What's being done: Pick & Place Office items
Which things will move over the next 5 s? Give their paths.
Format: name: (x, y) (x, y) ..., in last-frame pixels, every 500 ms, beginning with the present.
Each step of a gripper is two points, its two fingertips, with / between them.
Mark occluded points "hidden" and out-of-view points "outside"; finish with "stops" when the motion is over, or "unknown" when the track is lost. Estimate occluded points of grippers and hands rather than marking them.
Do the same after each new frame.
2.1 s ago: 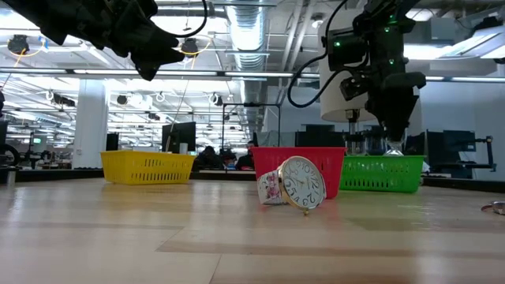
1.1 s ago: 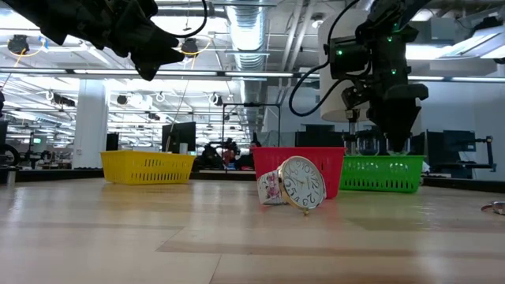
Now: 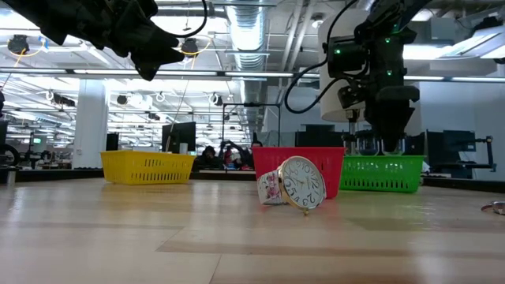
robot's left gripper: (183, 56)/(177, 45) (183, 55)/(178, 43) (184, 53)/(179, 41) (185, 52)/(179, 40) (186, 49)/(180, 37) (190, 35)/(185, 23) (192, 28)/(186, 14) (196, 23)/(191, 12) (224, 17)/(219, 5) (269, 45)/(261, 34) (260, 75)/(244, 61)
robot's right gripper: (388, 152)/(382, 153) (381, 152)/(376, 153) (401, 137)/(395, 135) (366, 81)/(359, 91) (390, 37)/(364, 60) (377, 60)/(349, 78) (369, 119)/(348, 132) (387, 102)/(356, 124) (442, 4)/(378, 28) outside/(391, 15) (414, 19)/(352, 65)

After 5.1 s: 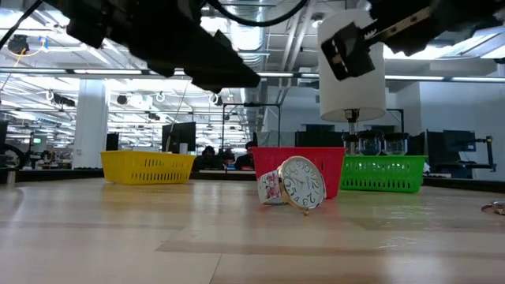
gold watch with white floral strap: (293, 185) (293, 185) (293, 185) (292, 184) (292, 184) (291, 184) (287, 135) (286, 57) (275, 17) (275, 20) (269, 21)
robot's left gripper: (257, 79)/(240, 66) (254, 81)/(238, 69) (249, 69)/(235, 55) outside outside outside outside (232, 46)/(216, 32) (259, 21)/(247, 17) (258, 22)/(246, 17) (260, 22)/(257, 20)
robot's right gripper: (425, 20)/(351, 60) (465, 39)/(367, 81) (383, 74)/(315, 99) (370, 119)/(301, 119) (357, 210)/(289, 196) (312, 203)/(287, 197) (307, 198)/(300, 196) (295, 80)/(289, 80) (283, 2)/(277, 5) (279, 22)/(275, 25) (263, 20)/(260, 21)

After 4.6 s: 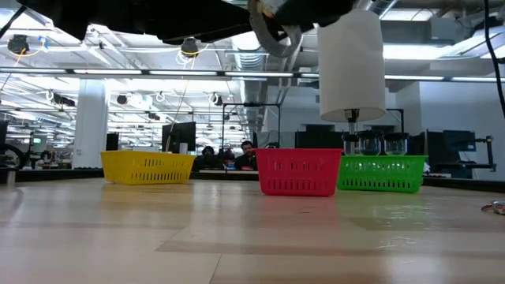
gold watch with white floral strap: (275, 21) (267, 20) (259, 19) (254, 21) (260, 41) (258, 53) (236, 67) (210, 82) (172, 111) hidden hidden
robot's left gripper: (258, 22)/(247, 18) (260, 22)/(257, 20) (260, 16)/(259, 15) (259, 20)/(259, 20) (258, 29)/(258, 29) (258, 41)/(258, 41) (254, 55)/(254, 56) (218, 83)/(219, 83) (162, 112)/(162, 112) (128, 149)/(130, 149) (129, 147)/(134, 148)
robot's right gripper: (278, 20)/(276, 22) (258, 24)/(256, 25) (250, 22)/(248, 23) (253, 33)/(247, 36) (272, 79)/(267, 79) (269, 79)/(263, 78) (273, 79)/(259, 78) (289, 89)/(274, 94) (279, 106)/(268, 110) (282, 137)/(270, 138) (323, 131)/(305, 134)

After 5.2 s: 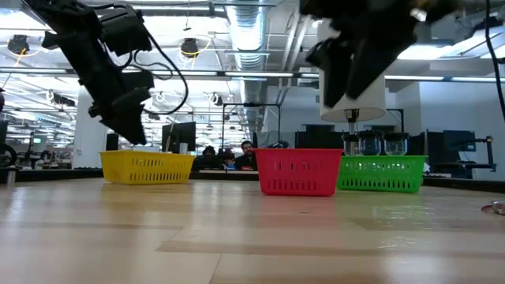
robot's left gripper: (136, 143)/(143, 144) (166, 124)/(173, 121) (188, 92)/(191, 82) outside outside (12, 88)/outside outside outside outside outside (135, 109)/(141, 90)
robot's right gripper: (348, 100)/(328, 108) (435, 72)/(413, 91) outside (482, 137)/(459, 150) (449, 136)/(425, 150) (443, 141)/(421, 154) stops

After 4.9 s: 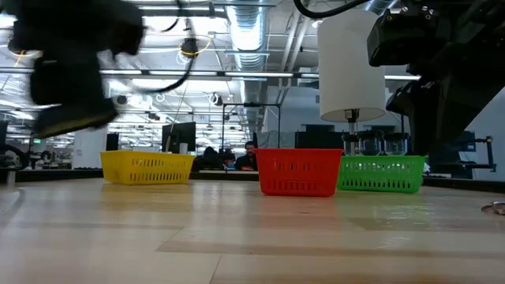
black oblong office item: (75, 121) (199, 79) (244, 98) (268, 132) (286, 160) (294, 181) stops
silver watch with brown strap: (499, 207) (499, 207) (499, 207) (499, 207) (499, 207) (499, 207) (500, 207) (501, 207) (498, 204) (482, 188) (408, 130)
robot's left gripper: (92, 128)/(97, 109) (226, 62)/(229, 48) (265, 79)/(272, 72) (281, 122)/(289, 119) (282, 132)/(291, 128) (281, 132)/(291, 129) (281, 132)/(291, 127) (280, 129)/(291, 124) (283, 121)/(294, 115) stops
robot's right gripper: (444, 141)/(421, 153) (446, 142)/(422, 154) (445, 141)/(420, 153) (443, 140)/(418, 152) (416, 119)/(394, 136) (427, 127)/(417, 147) outside outside outside outside (429, 125)/(428, 126)

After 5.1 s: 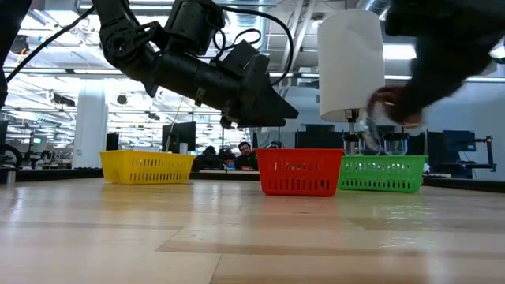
silver watch with brown strap: (390, 116) (350, 90) (315, 68) (310, 66) (300, 55) (294, 50) (286, 50) (272, 64) (259, 79) (218, 84) (172, 103)
robot's left gripper: (284, 120)/(295, 114) (301, 82)/(308, 66) (300, 33)/(308, 26) (293, 41)/(299, 35) (294, 40)/(299, 36) (294, 39)/(298, 36) (295, 39)/(297, 38) (296, 40)/(296, 39) (285, 63)/(286, 63) (225, 64)/(226, 64) (173, 114)/(174, 114)
robot's right gripper: (399, 119)/(399, 119) (343, 85)/(343, 85) (314, 73)/(315, 73) (309, 70)/(309, 71) (297, 57)/(297, 58) (290, 49)/(291, 50) (289, 51)/(289, 52) (288, 48)/(290, 53) (302, 72)/(304, 78) (311, 86)/(316, 93) (311, 86)/(316, 94)

